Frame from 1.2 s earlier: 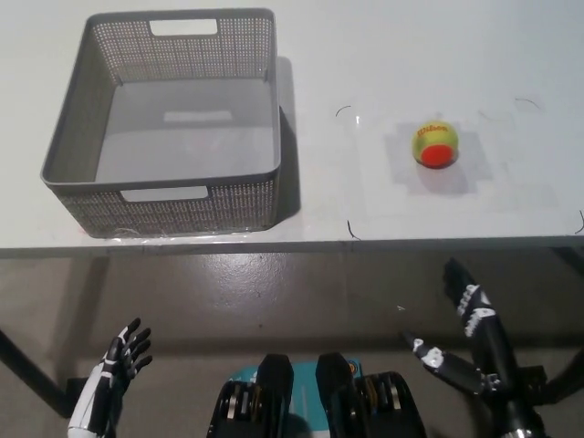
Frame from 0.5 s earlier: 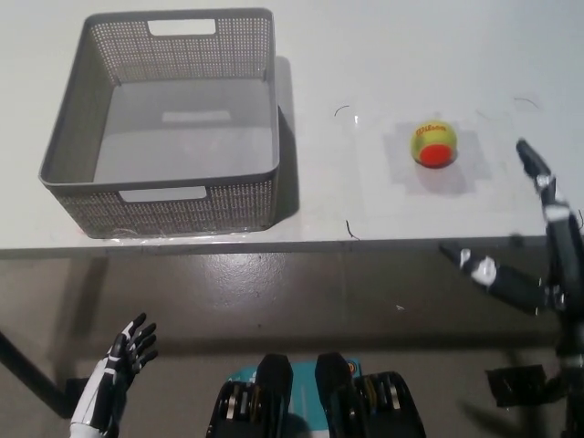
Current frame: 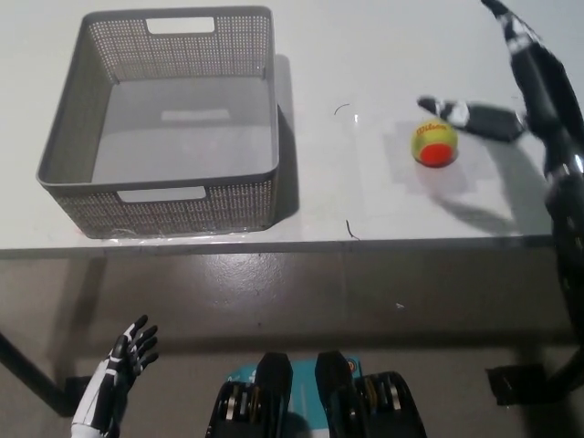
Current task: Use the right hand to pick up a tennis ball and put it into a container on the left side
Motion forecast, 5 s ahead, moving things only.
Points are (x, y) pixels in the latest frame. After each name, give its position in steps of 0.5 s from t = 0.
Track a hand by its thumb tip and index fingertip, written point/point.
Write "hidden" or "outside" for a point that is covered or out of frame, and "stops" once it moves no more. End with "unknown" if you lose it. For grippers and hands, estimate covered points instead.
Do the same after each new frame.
yellow and orange tennis ball: (436, 143) (436, 143) (436, 143) (436, 143) (436, 143) (436, 143) (437, 139) (438, 125) (427, 94) (346, 24) (244, 15)
left robot hand: (124, 336)/(146, 317) (123, 332)/(147, 310) (122, 328)/(146, 307) (122, 328)/(147, 305) (122, 326)/(146, 303) (121, 324)/(146, 301) (120, 321)/(146, 298) (118, 320)/(144, 297) (116, 327)/(141, 305) (115, 337)/(141, 314) (117, 346)/(143, 324)
right robot hand: (419, 101)/(478, 0) (399, 55)/(443, 0) (402, 107)/(444, 46) (398, 131)/(439, 75) (399, 146)/(438, 91) (402, 158)/(438, 103) (406, 155)/(440, 107) (411, 134)/(442, 103) (399, 102)/(434, 72) (318, 29)/(354, 15) (215, 26)/(248, 0)

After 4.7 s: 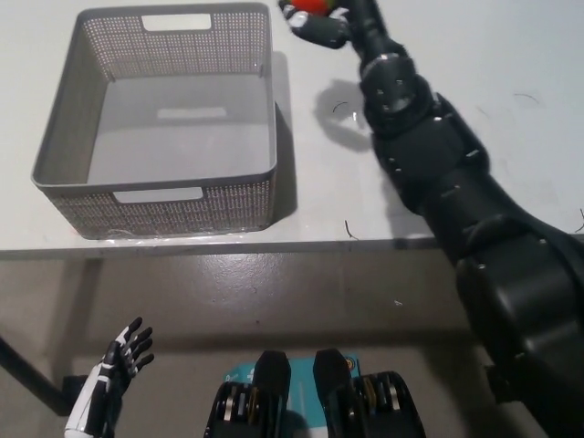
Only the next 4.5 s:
yellow and orange tennis ball: (308, 0) (202, 25) (173, 88) (107, 163) (135, 159) (150, 158) stops
left robot hand: (114, 341)/(141, 318) (120, 349)/(144, 328) (120, 358)/(144, 335) (119, 362)/(144, 340) (119, 364)/(144, 341) (119, 367)/(144, 346) (116, 371)/(142, 350) (112, 369)/(139, 347) (109, 356)/(138, 333) (112, 336)/(141, 313)
right robot hand: (280, 3)/(316, 0) (172, 41)/(203, 0) (143, 103)/(166, 48) (146, 139)/(177, 65) (194, 119)/(225, 36) (273, 172)/(311, 85) (355, 279)/(402, 198) (390, 345)/(437, 274) (389, 338)/(434, 272) (388, 338)/(432, 271)

